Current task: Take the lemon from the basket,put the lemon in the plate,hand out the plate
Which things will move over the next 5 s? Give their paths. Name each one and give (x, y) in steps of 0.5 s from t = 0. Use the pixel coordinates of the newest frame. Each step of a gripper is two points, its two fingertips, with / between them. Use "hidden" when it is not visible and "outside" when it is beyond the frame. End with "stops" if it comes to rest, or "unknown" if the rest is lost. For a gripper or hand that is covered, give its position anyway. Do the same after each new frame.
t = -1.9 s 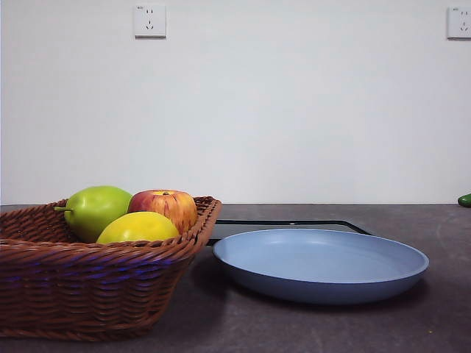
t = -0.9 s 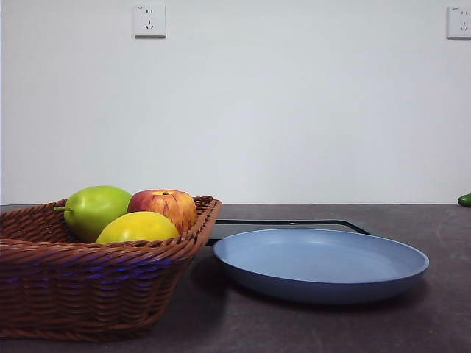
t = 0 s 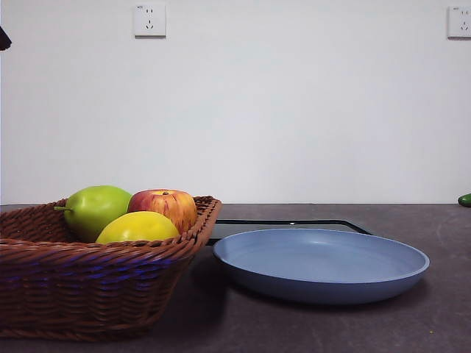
yellow lemon: (138, 240) (138, 240) (138, 240) (138, 240) (138, 240) (134, 241) (138, 216) (166, 90) (223, 52) (255, 74) (275, 113)
blue plate: (321, 265) (321, 265) (327, 254) (359, 199) (383, 156) (390, 143) (388, 142) (376, 137) (309, 123) (264, 118) (283, 149)
left gripper: (0, 76)/(9, 46) (9, 53)/(33, 20) (15, 53)/(41, 19) (33, 70)/(65, 29) (88, 133)/(128, 108) (119, 211)/(170, 208) (124, 210)/(177, 212) (143, 83)/(202, 76) (194, 45)/(261, 36) (227, 65)/(297, 49) (238, 20)/(308, 0)
right gripper: outside (421, 175)/(454, 192) (396, 243)/(430, 256) (436, 188)/(453, 202) outside outside outside (458, 130)/(470, 146) (409, 118)/(424, 131) (373, 110)/(389, 122) (379, 137)/(392, 147)

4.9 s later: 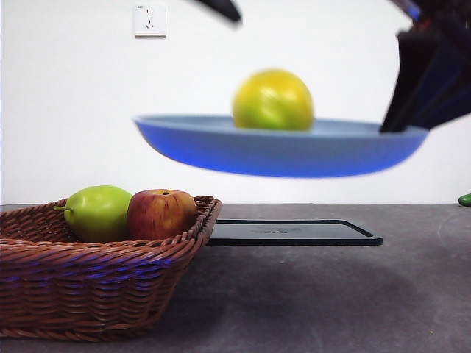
yellow lemon: (273, 105) (282, 144) (287, 185) (286, 211) stops
blue plate: (281, 145) (291, 165) (298, 193) (298, 219) stops
right gripper: (383, 132)/(397, 143) (366, 157)/(375, 163) (354, 188)/(360, 192) (352, 198)/(364, 203) (372, 107)/(388, 113) outside outside outside outside outside outside

